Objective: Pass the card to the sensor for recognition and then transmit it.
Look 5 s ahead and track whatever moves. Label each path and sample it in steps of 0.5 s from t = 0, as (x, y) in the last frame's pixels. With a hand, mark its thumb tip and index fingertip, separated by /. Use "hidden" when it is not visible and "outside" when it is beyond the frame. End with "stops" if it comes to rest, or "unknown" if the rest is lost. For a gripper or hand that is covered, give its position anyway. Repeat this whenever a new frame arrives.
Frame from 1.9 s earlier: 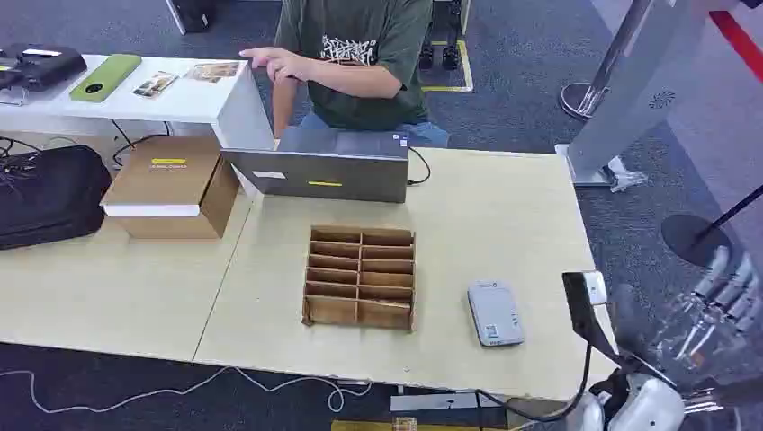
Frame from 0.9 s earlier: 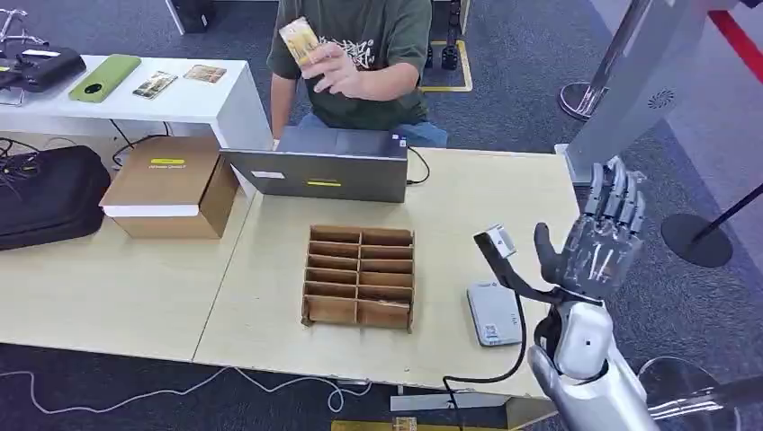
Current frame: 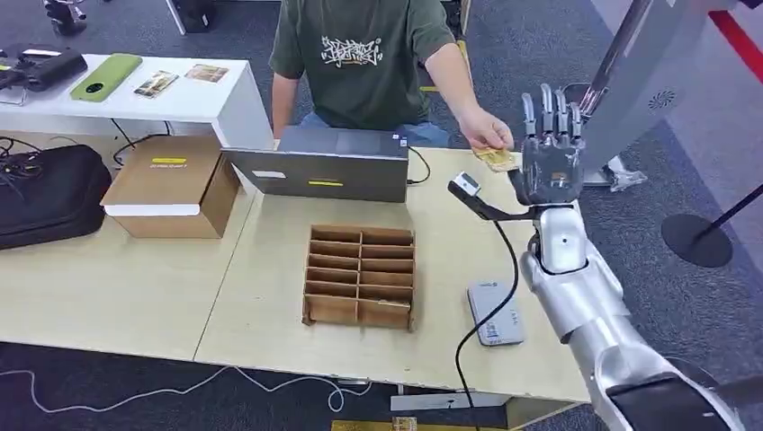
yellow printed card: (496, 157) (494, 146) hidden hidden (470, 164) (487, 183) (515, 215) (544, 246) (530, 264) (517, 282) (505, 297)
robot hand: (513, 169)/(526, 95) (495, 156)/(496, 83) (486, 148)/(484, 90) (485, 142)/(485, 112) (483, 155)/(489, 135) (500, 184)/(511, 167) (528, 216)/(544, 202) (557, 248)/(577, 238) (544, 264)/(563, 257) (532, 281)/(550, 276) (520, 295)/(537, 291)
human hand: (497, 146)/(511, 146) (491, 141)/(505, 141) (491, 141)/(503, 143) (489, 141)/(500, 145) (464, 162)/(473, 168) (445, 175)/(453, 182) (443, 174)/(450, 181) stops

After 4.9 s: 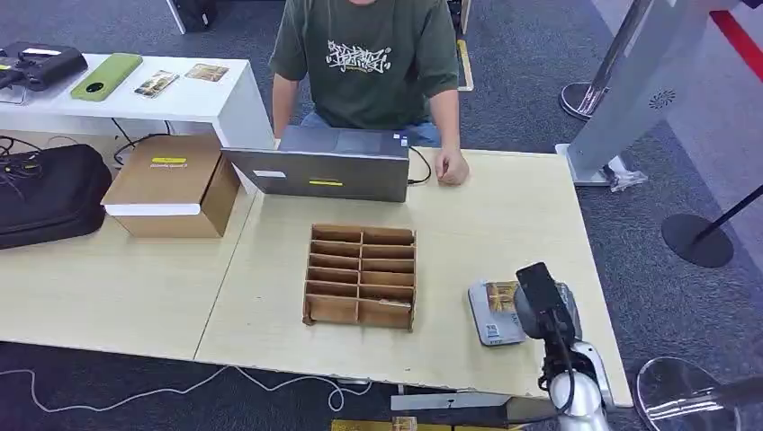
yellow printed card: (507, 296) (500, 300) (515, 275) (541, 241) (595, 151) (603, 97) hidden hidden hidden (374, 94) (310, 85)
robot hand: (522, 294)/(539, 292) (512, 297)/(528, 291) (528, 273)/(539, 266) (551, 240)/(558, 233) (597, 154)/(606, 145) (603, 106)/(612, 92) (531, 116)/(533, 99) (470, 135)/(469, 119) (476, 133)/(475, 118) (475, 143)/(466, 90) (516, 190)/(523, 132)
human hand: (439, 174)/(446, 181) (439, 174)/(445, 181) (439, 174)/(445, 181) (440, 173)/(447, 180) (477, 141)/(481, 150) (521, 96)/(526, 111) (536, 67)/(550, 88) (483, 116)/(478, 131) (488, 114)/(484, 130) (383, 94)/(378, 102) (373, 100)/(372, 107)

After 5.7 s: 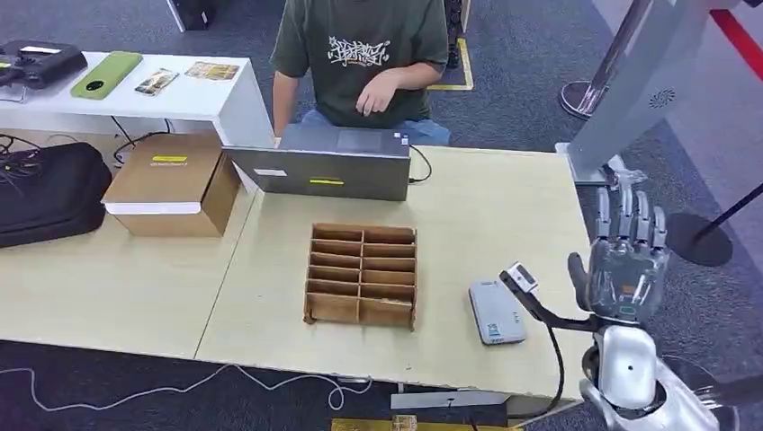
robot hand: (573, 255)/(602, 189) (509, 313)/(520, 244) (418, 348)/(421, 276) (385, 335)/(388, 267) (382, 331)/(383, 264) (381, 335)/(379, 268) (383, 335)/(380, 269) (389, 329)/(390, 262) (395, 329)/(396, 264) stops

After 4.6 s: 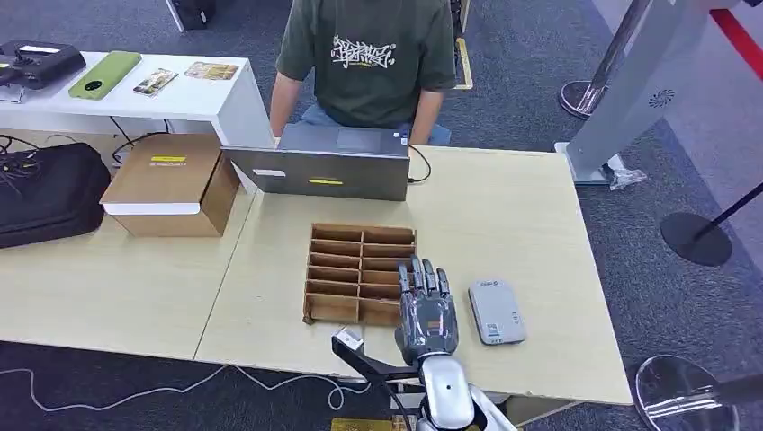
brown printed card: (392, 306) (392, 306) (392, 306) (402, 303) (459, 287) (547, 261) (567, 218) (544, 164) (520, 109) (479, 97) (459, 101)
robot hand: (399, 330)/(402, 267) (397, 331)/(398, 268) (399, 317)/(402, 288) (403, 312)/(405, 291) (461, 298)/(469, 282) (557, 277)/(573, 267) (578, 235)/(597, 225) (551, 177)/(568, 164) (524, 119)/(538, 104) (481, 106)/(490, 88) (459, 110)/(466, 91)
human hand: outside outside outside outside outside outside outside outside (496, 106)/(544, 67) (466, 108)/(494, 94) (446, 108)/(461, 110)

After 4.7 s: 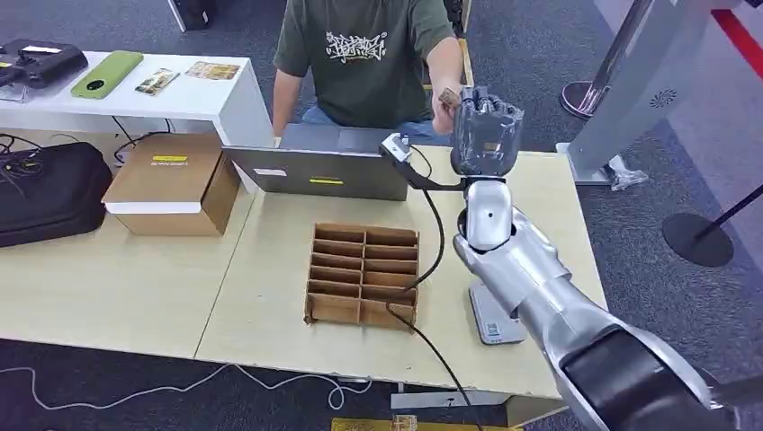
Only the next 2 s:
brown printed card: (459, 104) (459, 100) (380, 91) (300, 83) (221, 74)
robot hand: (460, 112)/(466, 93) (459, 108)/(466, 89) (478, 94)/(484, 60) (498, 80)/(501, 31) (517, 65)/(519, 1)
human hand: (446, 110)/(461, 112) (446, 107)/(461, 108) (379, 88)/(391, 94) (312, 68)/(321, 81) (244, 49)/(250, 67)

